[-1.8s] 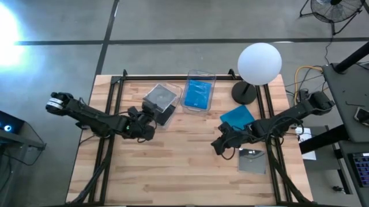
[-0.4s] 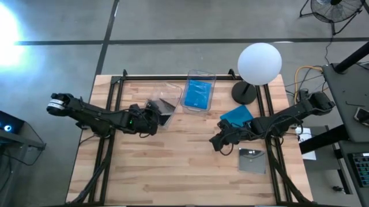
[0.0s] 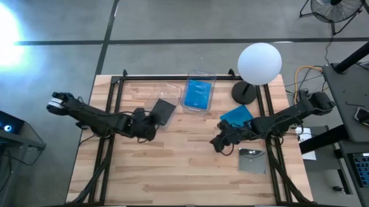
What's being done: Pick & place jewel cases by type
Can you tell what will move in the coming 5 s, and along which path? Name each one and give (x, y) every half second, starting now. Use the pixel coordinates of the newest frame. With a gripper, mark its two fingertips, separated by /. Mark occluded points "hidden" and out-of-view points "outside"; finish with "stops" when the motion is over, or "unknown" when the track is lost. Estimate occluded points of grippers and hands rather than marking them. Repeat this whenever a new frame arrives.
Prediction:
grey jewel case: (252, 161) (252, 161) (252, 161) (249, 159) (245, 157) (235, 152) (227, 148) (223, 146) (218, 145) (214, 144) (199, 151)
robot's left gripper: (159, 118)/(162, 116) (175, 131)/(178, 134) (175, 132)/(177, 136) (175, 135)/(177, 138) (175, 135)/(177, 139) (175, 135)/(177, 138) (175, 133)/(177, 136) (175, 134)/(177, 136) (174, 135)/(177, 138) (180, 136)/(183, 139) (166, 145)/(169, 148)
robot's right gripper: (210, 143)/(210, 143) (240, 151)/(240, 151) (267, 163)/(267, 163) (271, 171)/(271, 171) (269, 171)/(269, 171) (246, 165)/(246, 165) (244, 151)/(244, 151) (240, 144)/(240, 144) (229, 147)/(229, 147) (229, 140)/(229, 140) (212, 150)/(212, 150)

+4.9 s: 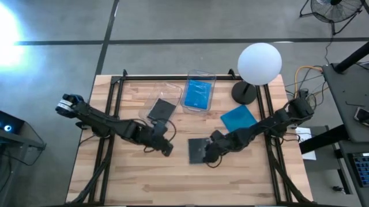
grey jewel case: (199, 151) (198, 152) (196, 155) (193, 161) (190, 165) (190, 166) (190, 166) (193, 167) (195, 170) (203, 172) (203, 172)
robot's left gripper: (169, 141)/(172, 144) (165, 158)/(168, 160) (172, 173)/(175, 174) (181, 177)/(184, 178) (172, 166)/(176, 167) (169, 169)/(173, 169) (176, 167)/(180, 167) (182, 166)/(186, 166) (187, 171)/(189, 172) (192, 172)/(194, 174) (195, 168)/(196, 169)
robot's right gripper: (214, 149)/(214, 149) (209, 147)/(209, 147) (203, 139)/(203, 139) (207, 156)/(207, 156) (205, 166)/(205, 166) (202, 168)/(202, 168) (207, 170)/(207, 170) (209, 172)/(209, 172) (215, 176)/(215, 176) (219, 181)/(219, 181) (216, 184)/(216, 184)

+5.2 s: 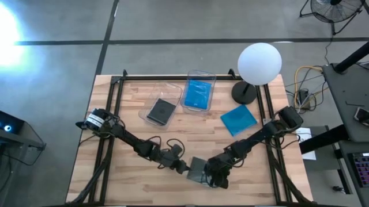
robot's left gripper: (188, 167)/(190, 169) (185, 168)/(188, 170) (190, 170)/(193, 171) (199, 171)/(200, 173) (200, 174)/(201, 176) (204, 172)/(205, 174) (206, 170)/(206, 173) (182, 168)/(185, 171) (182, 169)/(186, 170) (185, 170)/(189, 171) (186, 171)/(189, 172)
robot's right gripper: (217, 184)/(217, 184) (216, 182)/(216, 182) (214, 181)/(214, 181) (220, 183)/(220, 183) (218, 183)/(218, 183) (212, 185)/(212, 185) (209, 184)/(209, 184) (214, 179)/(214, 179) (217, 180)/(217, 180) (215, 181)/(217, 178) (213, 183)/(215, 180)

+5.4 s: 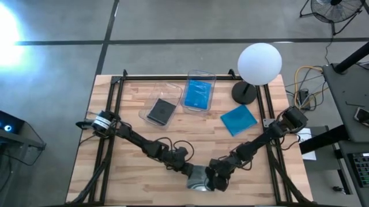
grey jewel case: (201, 178) (207, 174) (205, 174) (205, 174) (180, 135) (162, 103) (160, 100) (161, 107) (160, 112) stops
robot's left gripper: (188, 171)/(192, 172) (199, 173)/(201, 175) (198, 172)/(200, 174) (199, 172)/(199, 172) (190, 156)/(190, 156) (159, 107)/(159, 107) (159, 104)/(159, 103) (160, 107)/(160, 105) (155, 121)/(158, 120) (163, 114)/(167, 115) (173, 121)/(176, 122)
robot's right gripper: (214, 188)/(215, 185) (218, 186)/(218, 183) (217, 185)/(217, 182) (216, 185)/(217, 182) (221, 180)/(222, 177) (217, 163)/(219, 160) (217, 162)/(219, 160) (215, 157)/(217, 155) (215, 156)/(217, 154) (231, 138)/(234, 135) (234, 127)/(237, 126)

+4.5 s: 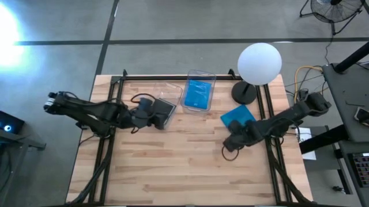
blue jewel case: (238, 120) (235, 122) (220, 134) (212, 139) (194, 146) (183, 150) (184, 151) (183, 155) (184, 156) (190, 141) (196, 127)
robot's left gripper: (163, 114)/(167, 115) (173, 121)/(176, 122) (171, 127)/(174, 129) (171, 139)/(174, 141) (171, 149)/(175, 150) (168, 140)/(171, 142) (167, 142)/(171, 144) (169, 161)/(172, 163) (170, 168)/(173, 170) (172, 166)/(175, 168) (168, 160)/(171, 162)
robot's right gripper: (231, 138)/(234, 135) (234, 127)/(237, 126) (209, 144)/(211, 144) (227, 128)/(229, 128) (215, 143)/(216, 143) (206, 159)/(209, 157) (195, 166)/(201, 164) (192, 158)/(197, 157) (190, 162)/(195, 162) (185, 165)/(189, 164) (195, 148)/(196, 148)

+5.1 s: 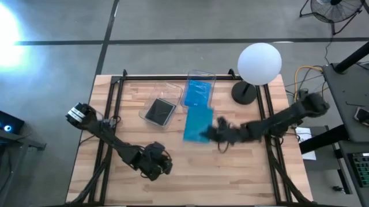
grey jewel case: (160, 112) (160, 112) (160, 112) (160, 112) (160, 112) (163, 108) (167, 102) (168, 101) stops
blue jewel case: (198, 124) (200, 93) (196, 94) (197, 95) stops
clear plastic bin: (161, 105) (161, 105) (161, 105) (161, 105) (161, 105) (163, 101) (167, 94) (168, 94) stops
robot's left gripper: (168, 158)/(172, 160) (171, 142)/(174, 143) (167, 128)/(169, 129) (160, 120)/(163, 122) (148, 137)/(151, 139) (168, 127)/(172, 129) (183, 121)/(185, 124) (146, 102)/(150, 103) (148, 102)/(152, 102) (151, 108)/(154, 109) (158, 117)/(159, 120)
robot's right gripper: (198, 137)/(198, 137) (201, 95)/(201, 95) (195, 98)/(198, 99) (206, 116)/(212, 111) (212, 144)/(215, 138) (209, 141)/(212, 136) (210, 143)/(212, 139) (199, 137)/(201, 133) (199, 135)/(201, 132) (205, 137)/(207, 134) (198, 126)/(200, 123)

